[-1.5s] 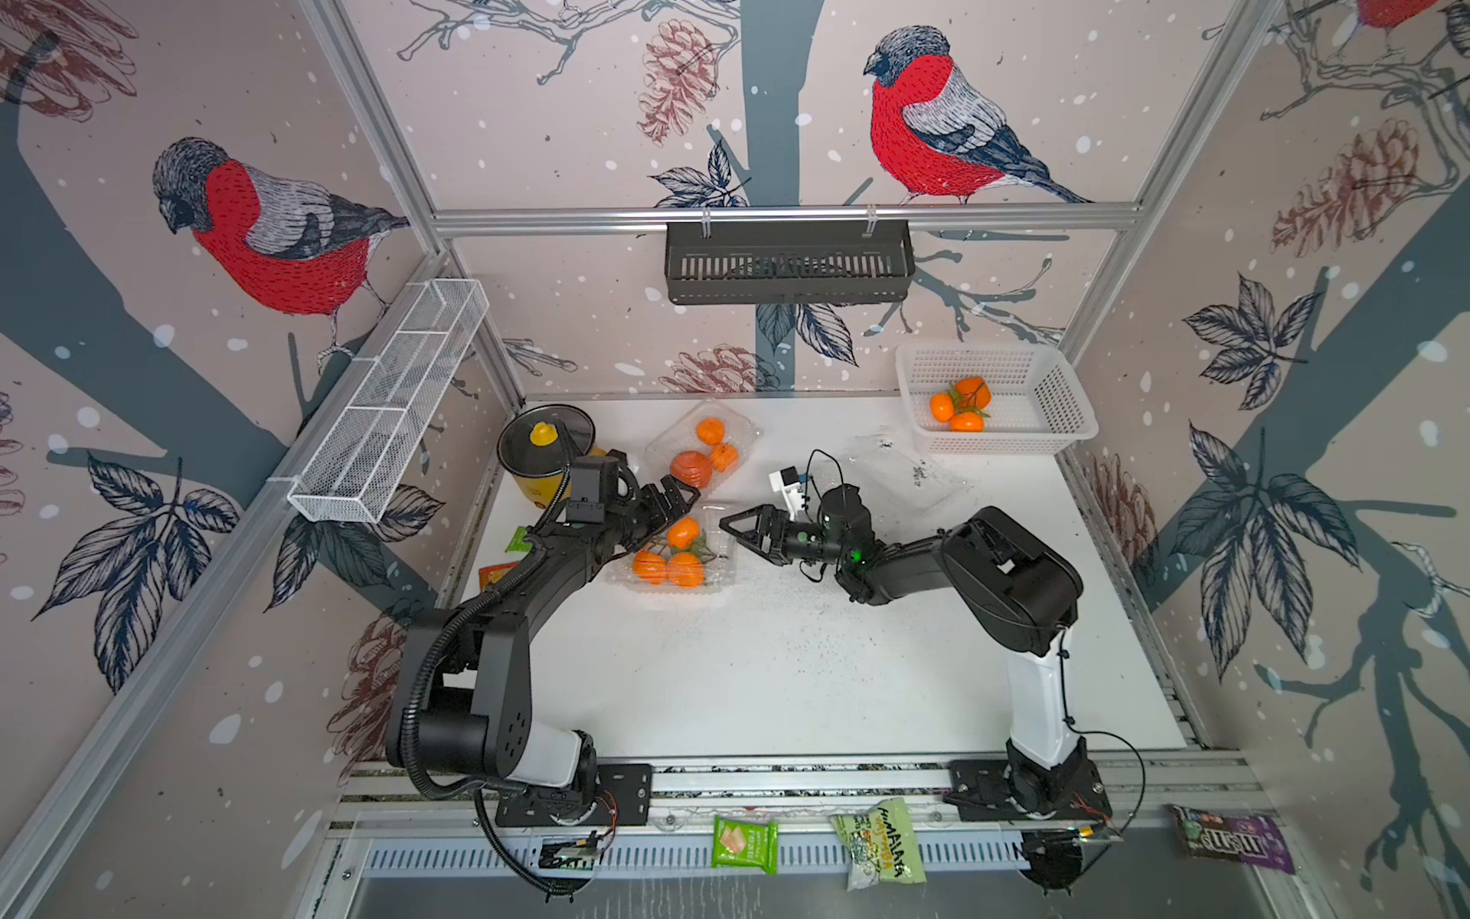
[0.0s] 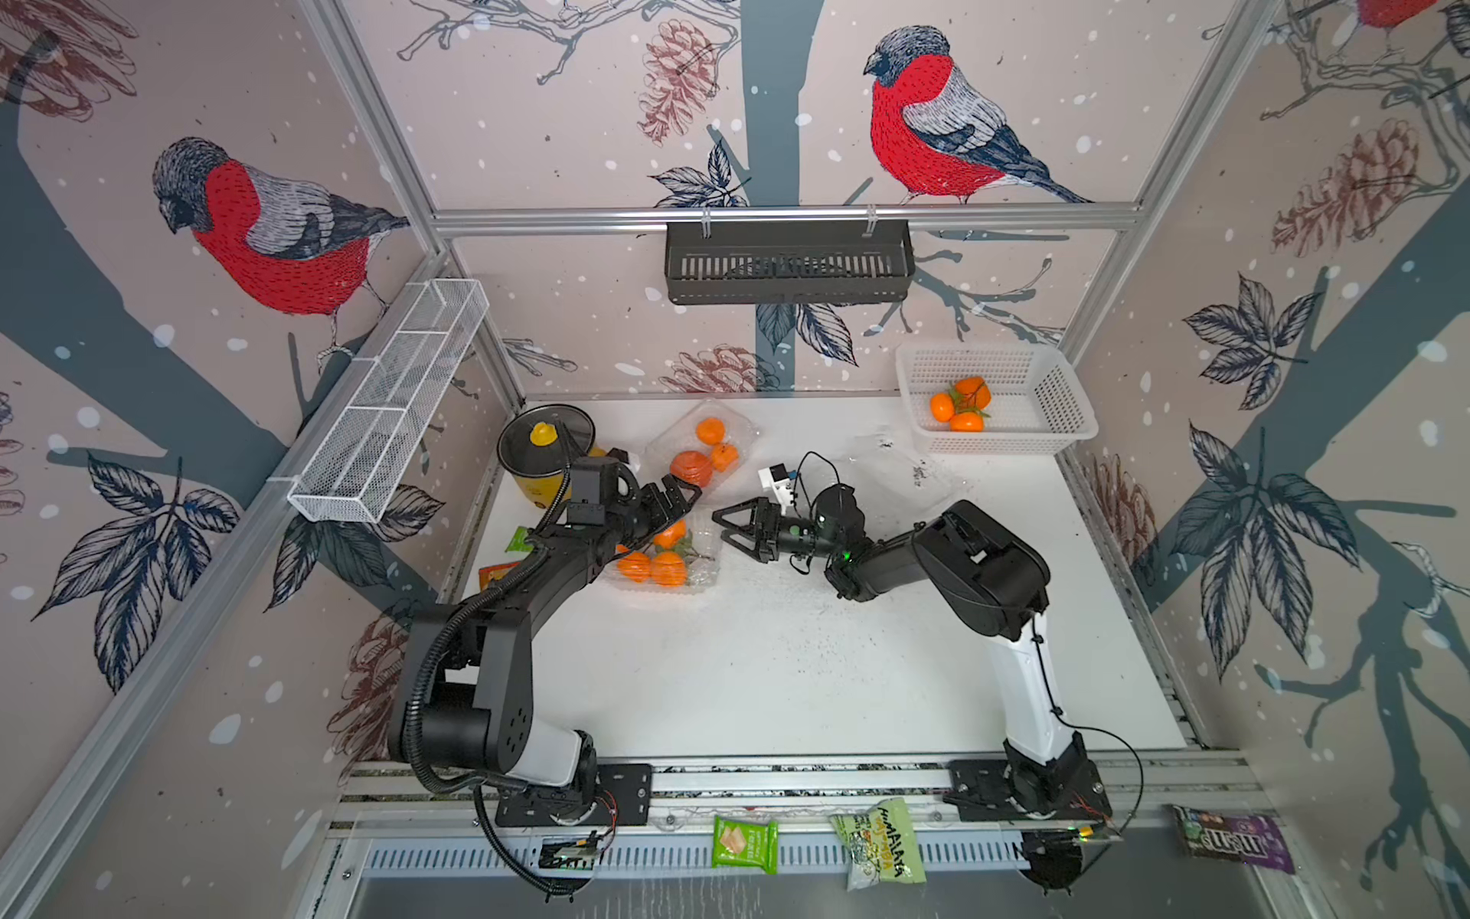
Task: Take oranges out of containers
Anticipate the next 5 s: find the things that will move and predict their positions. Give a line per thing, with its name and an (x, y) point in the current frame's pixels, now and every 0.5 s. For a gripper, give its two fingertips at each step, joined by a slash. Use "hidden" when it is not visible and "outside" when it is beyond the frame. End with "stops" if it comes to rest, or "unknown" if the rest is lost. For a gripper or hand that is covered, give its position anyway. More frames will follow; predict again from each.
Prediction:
clear plastic clamshell container: (659, 551) (652, 552) (645, 553) (644, 556) (658, 567) (665, 572) (669, 572) (675, 570) (684, 567) (698, 562) (733, 547)
pair of oranges on a stem: (668, 551) (663, 554) (658, 557) (658, 561) (672, 573) (678, 579) (682, 579) (688, 578) (696, 577) (715, 575) (759, 563)
pair of oranges on a stem: (632, 554) (625, 554) (619, 554) (618, 556) (631, 568) (640, 571) (645, 566) (652, 563) (660, 566) (676, 573) (720, 579)
robot's left gripper: (665, 520)/(699, 494) (664, 525)/(699, 498) (645, 502)/(680, 472) (573, 565)/(600, 520) (608, 561)/(634, 520) (617, 557)/(642, 515) (624, 548)/(650, 507) (632, 541)/(657, 500) (625, 524)/(649, 483) (616, 511)/(639, 471) (628, 534)/(651, 495)
robot's right gripper: (713, 516)/(720, 535) (704, 522)/(709, 539) (703, 518)/(708, 535) (702, 522)/(706, 540) (692, 531)/(695, 547) (696, 526)/(695, 554) (687, 543)/(692, 567) (686, 524)/(678, 559) (703, 514)/(699, 545) (717, 488)/(708, 521) (717, 459)/(734, 476)

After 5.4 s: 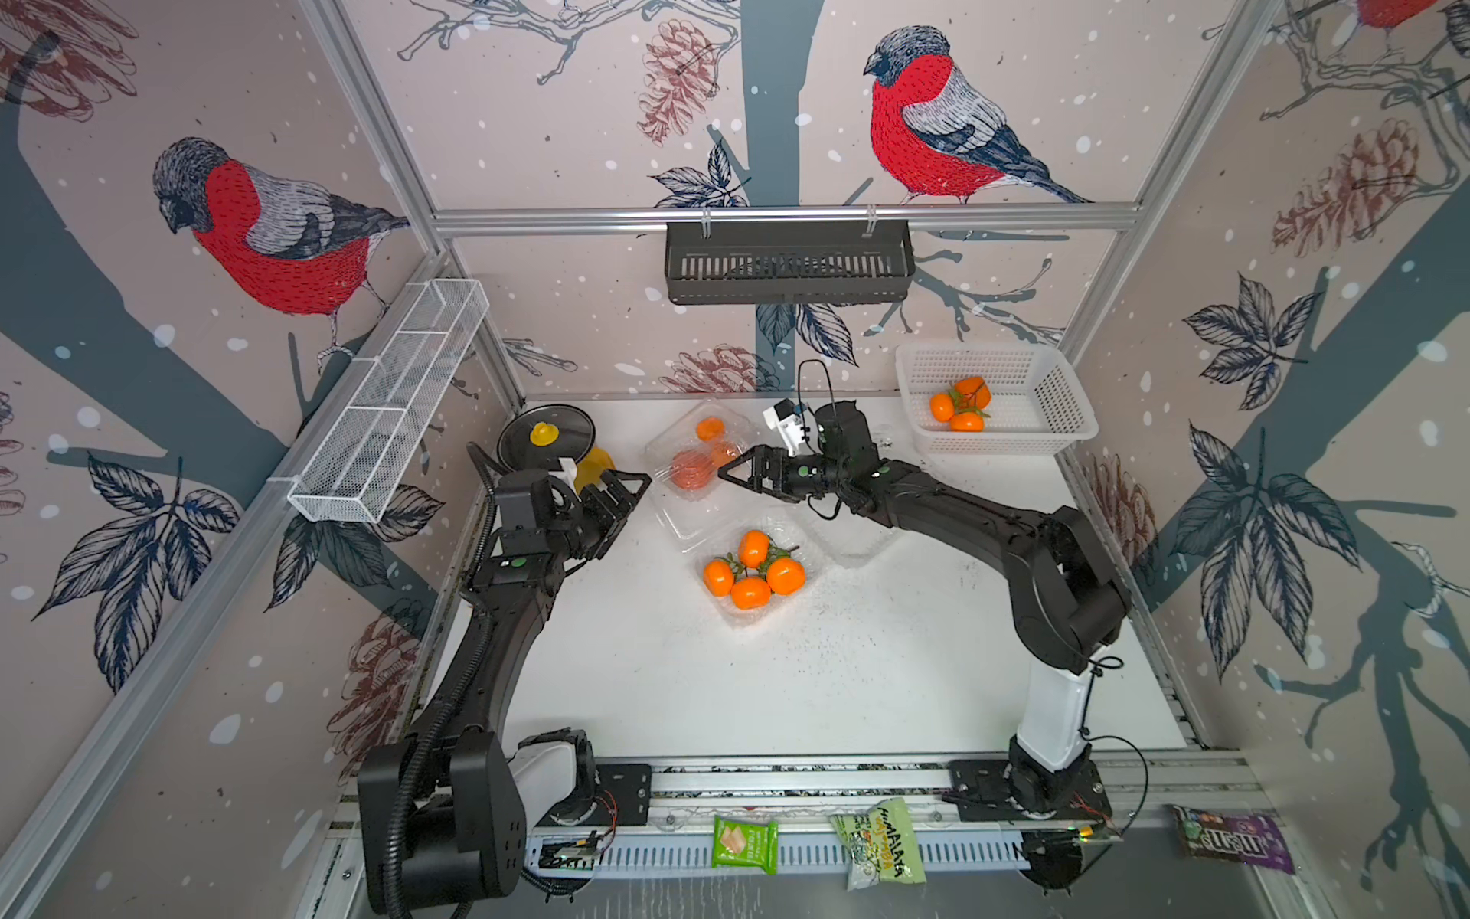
pair of oranges on a stem: (769, 563) (769, 563) (769, 563) (769, 570) (769, 537) (823, 459) (879, 437) (936, 415) (953, 404) stops
pair of oranges on a stem: (735, 584) (735, 584) (735, 584) (733, 588) (741, 590) (742, 590) (742, 590) (742, 590) (742, 590) (740, 592) (765, 574)
robot's left gripper: (625, 516)/(648, 479) (675, 538)/(696, 503) (683, 549)/(705, 512) (685, 552)/(707, 515) (692, 533)/(715, 498) (768, 468)/(796, 438) (834, 444)/(863, 417) (804, 446)/(837, 421) (703, 533)/(736, 504) (698, 559)/(726, 526) (699, 554)/(727, 520)
robot's right gripper: (719, 473)/(747, 482) (773, 550)/(811, 539) (772, 553)/(797, 543) (774, 564)/(792, 557) (783, 522)/(785, 521) (898, 402)/(899, 402) (972, 363)/(974, 364) (929, 334)/(970, 353) (777, 507)/(822, 495) (753, 574)/(776, 563) (761, 566)/(762, 565)

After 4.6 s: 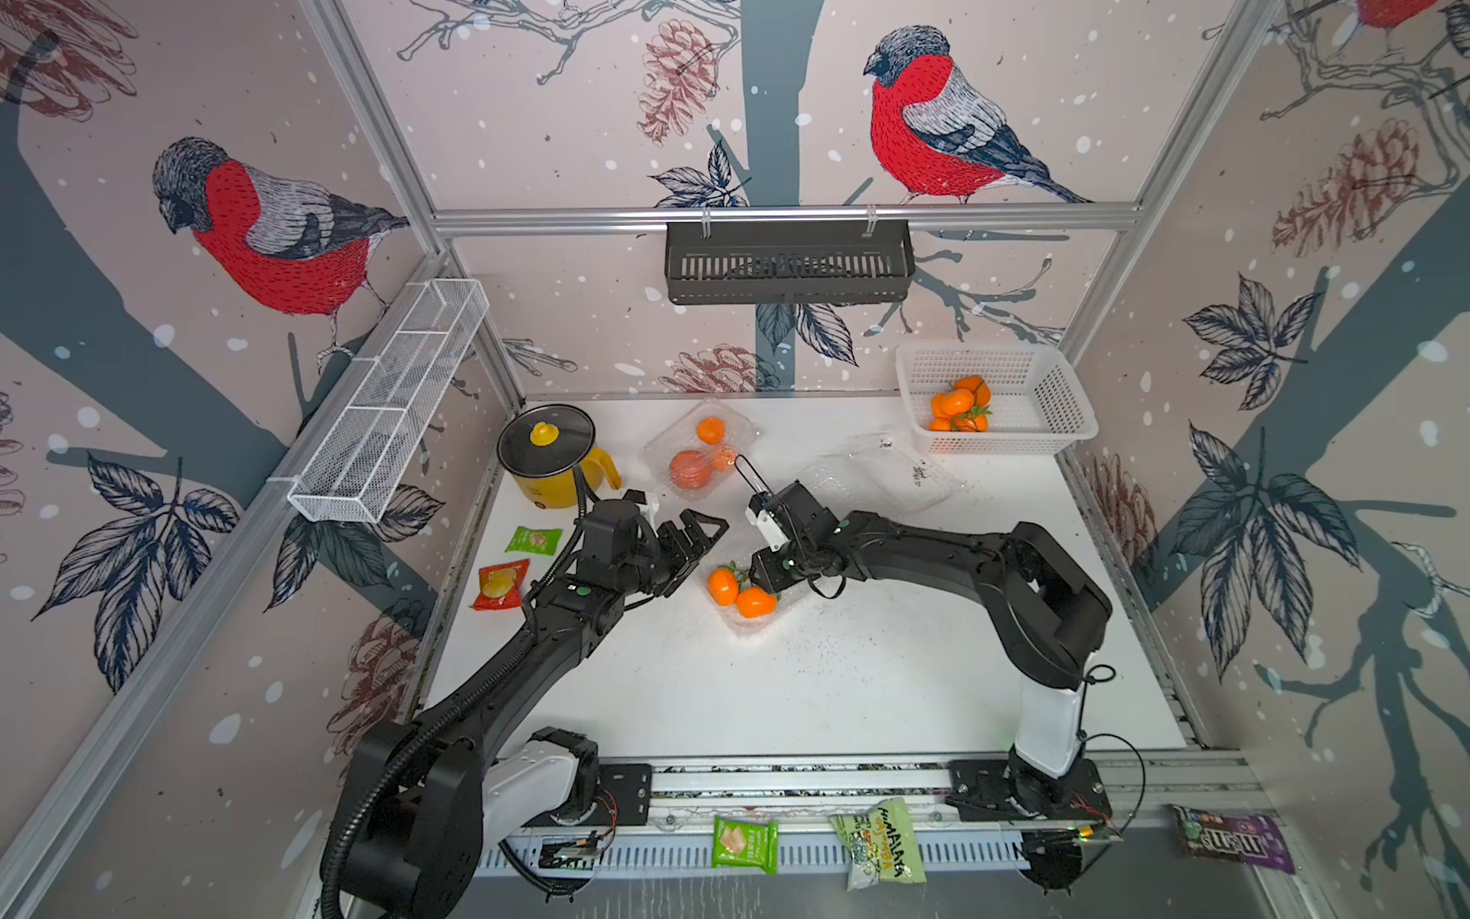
clear plastic clamshell container: (742, 561) (746, 558) (746, 558) (746, 558) (746, 558) (746, 558) (750, 556) (778, 554) (804, 554) stops
clear plastic clamshell container: (871, 496) (871, 496) (871, 496) (871, 496) (871, 496) (871, 496) (875, 496) (913, 509) (946, 531) (900, 504) (841, 462)
pair of oranges on a stem: (740, 593) (774, 567) (903, 416) (969, 388) (1020, 411) (1031, 416) stops
robot's left gripper: (698, 558)/(726, 525) (702, 539)/(730, 506) (789, 441)/(820, 413) (840, 421)/(872, 395) (833, 434)/(867, 411) (649, 509)/(687, 477) (670, 541)/(701, 506) (712, 518)/(744, 487) (763, 477)/(798, 451) (637, 477)/(672, 443) (650, 475)/(680, 440)
robot's right gripper: (750, 578)/(768, 569) (767, 530)/(768, 530) (907, 382)/(908, 382) (996, 365)/(997, 366) (1017, 348)/(1036, 371) (856, 382)/(900, 395) (775, 524)/(820, 515) (804, 569)/(852, 566) (869, 525)/(921, 534) (761, 411)/(804, 412) (749, 392)/(789, 389)

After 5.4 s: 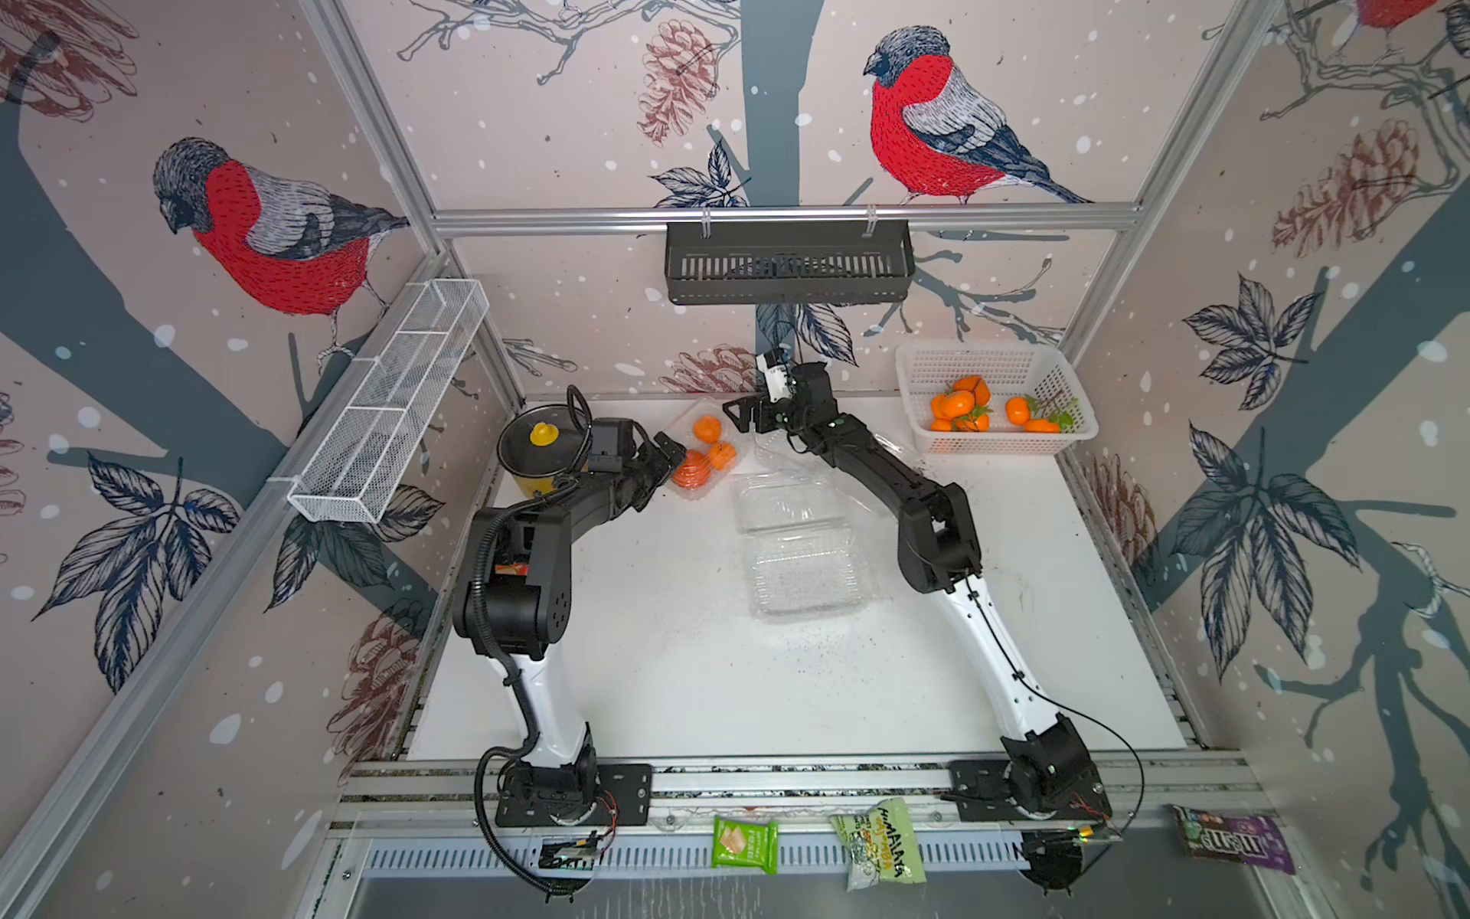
clear plastic clamshell container: (701, 448) (691, 450) (682, 499) (676, 520) (674, 530) (673, 533) (681, 526) (698, 526) (691, 503) (691, 515) (691, 517)
large orange: (689, 469) (680, 473) (664, 519) (658, 540) (654, 554) (653, 560) (661, 551) (689, 542) stops
small orange: (721, 457) (712, 455) (701, 508) (693, 529) (690, 546) (692, 551) (700, 547) (730, 556) stops
small orange: (708, 430) (701, 425) (703, 478) (695, 499) (694, 515) (696, 521) (700, 513) (724, 524) stops
robot's left gripper: (654, 483)/(683, 448) (654, 477)/(683, 443) (637, 508)/(669, 472) (625, 534)/(658, 496) (626, 548)/(659, 511) (628, 544)/(660, 507) (625, 542)/(655, 503) (623, 522)/(651, 483) (609, 491)/(630, 451) (637, 515)/(656, 479) (651, 559)/(664, 520)
robot's right gripper: (722, 406)/(756, 398) (707, 434)/(737, 420) (696, 498)/(728, 479) (687, 507)/(723, 494) (674, 527)/(710, 517) (676, 532)/(705, 530) (698, 517)/(712, 521) (712, 510)/(722, 514) (701, 455)/(726, 459) (715, 512)/(751, 501) (719, 557)/(738, 549)

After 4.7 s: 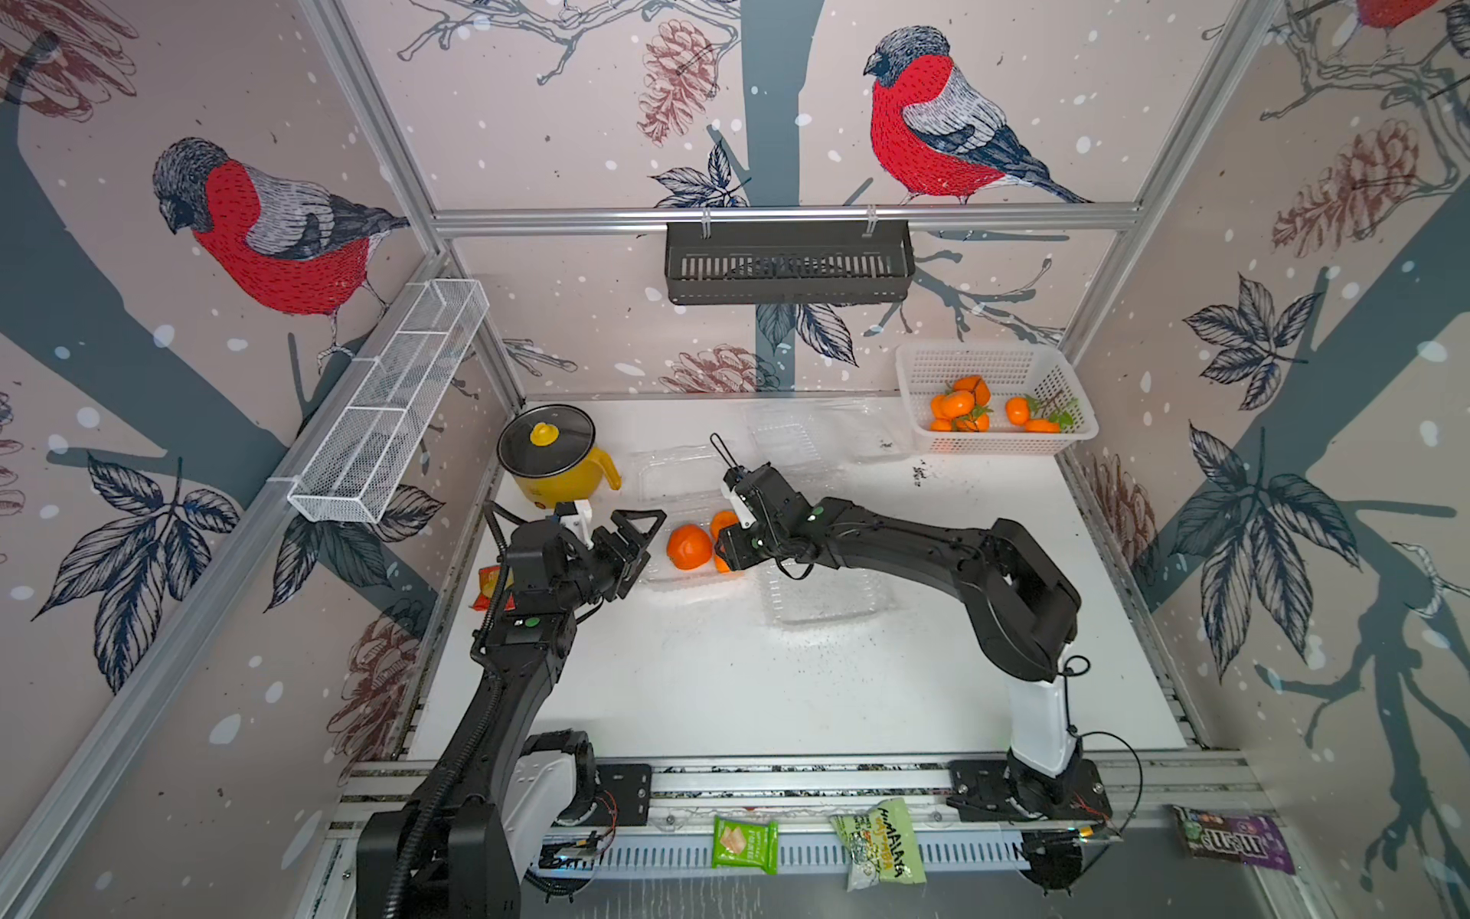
small orange: (730, 556) (729, 556) (787, 487) (929, 404) (991, 411) (1002, 423) stops
robot's left gripper: (647, 551)/(662, 514) (653, 559)/(666, 520) (681, 527)/(699, 493) (824, 437)/(855, 411) (854, 434)/(886, 410) (792, 434)/(827, 412) (676, 529)/(711, 504) (669, 542)/(702, 513) (637, 554)/(666, 520) (641, 562)/(669, 528) (641, 565)/(670, 531)
robot's right gripper: (717, 548)/(743, 539) (723, 553)/(732, 549) (746, 495)/(747, 494) (946, 385)/(948, 386) (1016, 380)/(1021, 385) (931, 368)/(976, 391) (753, 488)/(802, 478) (702, 557)/(738, 540) (668, 565)/(713, 542) (669, 561)/(710, 541) (672, 547)/(705, 532)

